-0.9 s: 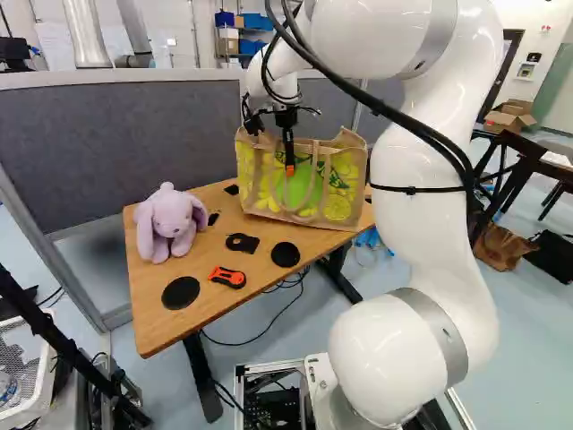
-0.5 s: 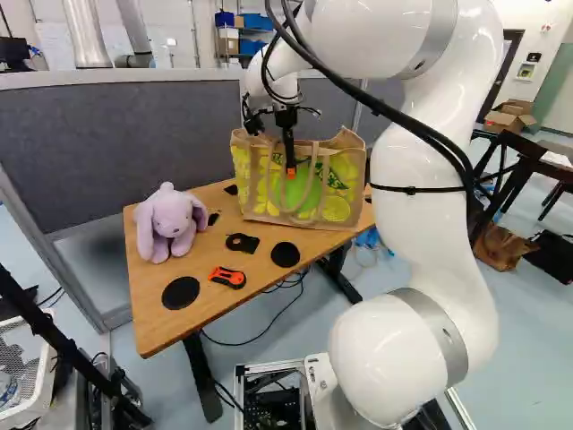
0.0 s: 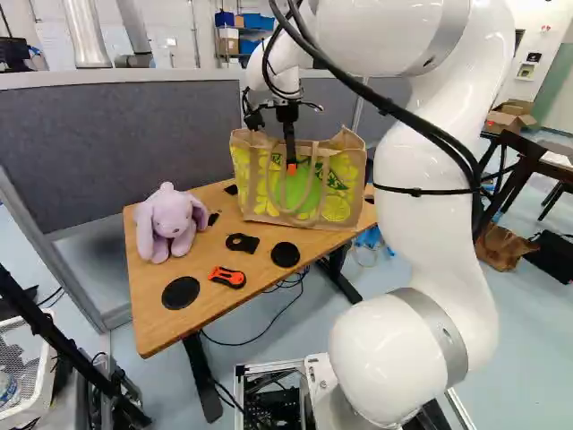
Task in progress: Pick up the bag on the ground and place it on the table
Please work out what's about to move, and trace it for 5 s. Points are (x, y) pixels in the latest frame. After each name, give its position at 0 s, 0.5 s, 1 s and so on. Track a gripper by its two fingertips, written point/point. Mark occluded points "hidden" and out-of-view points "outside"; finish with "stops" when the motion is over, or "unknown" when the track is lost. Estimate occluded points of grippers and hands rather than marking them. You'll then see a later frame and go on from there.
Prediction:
lemon-print tote bag: (298, 179) (298, 179) (298, 179) (298, 179) (300, 178) (297, 175) (291, 167) (285, 159) (281, 153) (280, 147) (279, 145)
robot's right gripper: (291, 174)/(288, 156) (291, 165)/(289, 146) (292, 155)/(290, 135) (292, 150)/(290, 129) stops

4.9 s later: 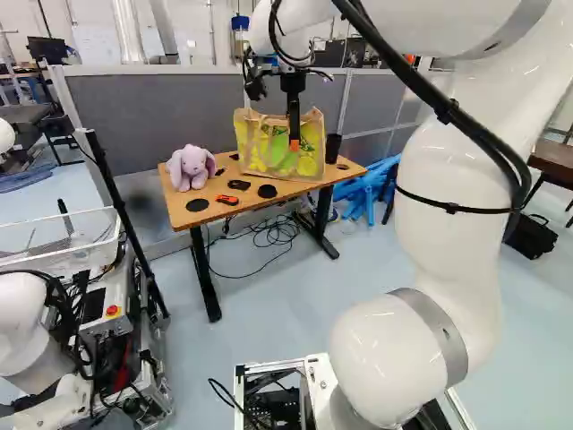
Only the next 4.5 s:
robot's right gripper: (292, 151)/(290, 129) (291, 153)/(291, 131) (289, 158)/(292, 134) (286, 165)/(294, 139) (283, 172)/(298, 147) (282, 179)/(305, 156) (284, 184)/(314, 167) (287, 188)/(322, 177) (292, 190)/(329, 184) (295, 192)/(333, 189)

